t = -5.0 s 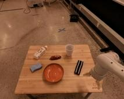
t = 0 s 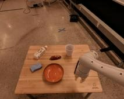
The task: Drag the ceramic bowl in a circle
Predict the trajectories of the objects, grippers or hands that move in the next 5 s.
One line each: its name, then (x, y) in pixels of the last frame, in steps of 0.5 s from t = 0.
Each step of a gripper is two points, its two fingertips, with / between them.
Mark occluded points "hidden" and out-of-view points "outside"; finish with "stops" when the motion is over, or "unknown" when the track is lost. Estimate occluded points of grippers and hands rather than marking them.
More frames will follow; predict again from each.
robot's right gripper: (80, 82)/(72, 79) (77, 82)/(69, 79) (74, 82)/(66, 80) (74, 81)/(66, 79) (71, 82)/(64, 80) (69, 82)/(62, 80) (70, 81)/(63, 80) (70, 81)/(63, 80) (67, 82)/(60, 81) (71, 83)/(63, 83) (71, 82)/(64, 82)

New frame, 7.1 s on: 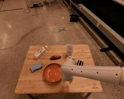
orange ceramic bowl: (53, 73) (53, 73) (53, 73) (53, 73) (53, 75) (57, 78) (55, 78) (57, 78) (56, 77) (55, 77) (55, 77)
robot's right gripper: (71, 82)/(60, 83) (71, 78)/(58, 79) (69, 76)/(56, 77) (65, 77)/(57, 78) (63, 79)/(61, 79) (68, 78)/(63, 78) (66, 79)/(61, 79) (67, 78)/(62, 78) (68, 77)/(63, 77) (68, 77)/(63, 77) (65, 77)/(60, 78)

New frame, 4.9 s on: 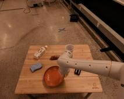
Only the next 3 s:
orange ceramic bowl: (54, 76) (56, 78) (57, 78) (56, 78) (56, 77) (55, 77) (52, 77)
robot's right gripper: (65, 77)/(60, 77) (68, 79)/(63, 79) (68, 78)/(63, 78) (67, 78)/(62, 78) (68, 77)/(63, 76) (65, 77)/(60, 77) (66, 78)/(61, 78)

